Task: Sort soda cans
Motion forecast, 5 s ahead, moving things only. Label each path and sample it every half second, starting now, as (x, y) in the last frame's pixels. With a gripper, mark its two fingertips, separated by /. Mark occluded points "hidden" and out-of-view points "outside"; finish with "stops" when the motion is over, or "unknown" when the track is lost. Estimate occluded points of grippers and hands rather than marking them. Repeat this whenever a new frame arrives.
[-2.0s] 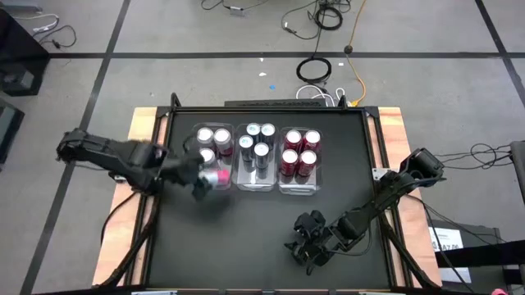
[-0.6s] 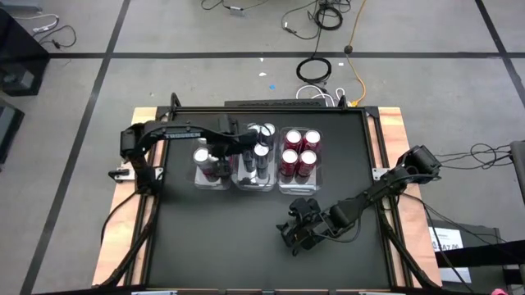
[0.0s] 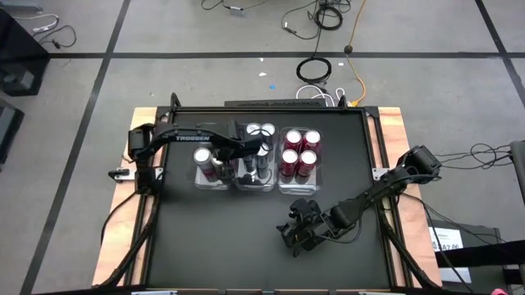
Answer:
robot's left gripper: (218, 152)/(221, 169) (218, 149)/(221, 166) (217, 149)/(220, 166) (217, 150)/(220, 167) (215, 147)/(217, 166) (216, 141)/(220, 161) (219, 137)/(227, 159) (207, 158)/(209, 183) (210, 180)/(210, 202) (203, 164)/(204, 185) (204, 166)/(203, 186)
robot's right gripper: (277, 227)/(288, 216) (277, 227)/(288, 216) (277, 227)/(289, 216) (277, 227)/(289, 216) (277, 227)/(288, 216) (277, 229)/(289, 218) (279, 232)/(289, 219) (311, 239)/(315, 221) (324, 207)/(328, 188) (322, 189)/(327, 171) (322, 184)/(327, 169)

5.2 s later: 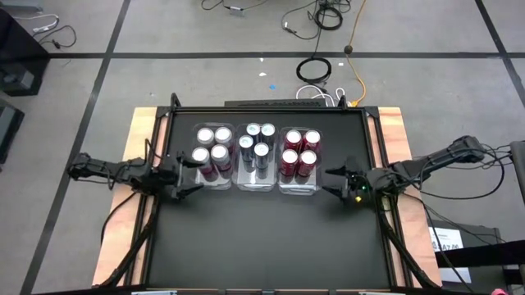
robot's right gripper: (322, 187)/(325, 172) (324, 188)/(324, 173) (326, 180)/(326, 165) (328, 175)/(328, 160) (331, 180)/(332, 166) (330, 179)/(332, 164) (330, 176)/(331, 161) (326, 178)/(327, 162) stops

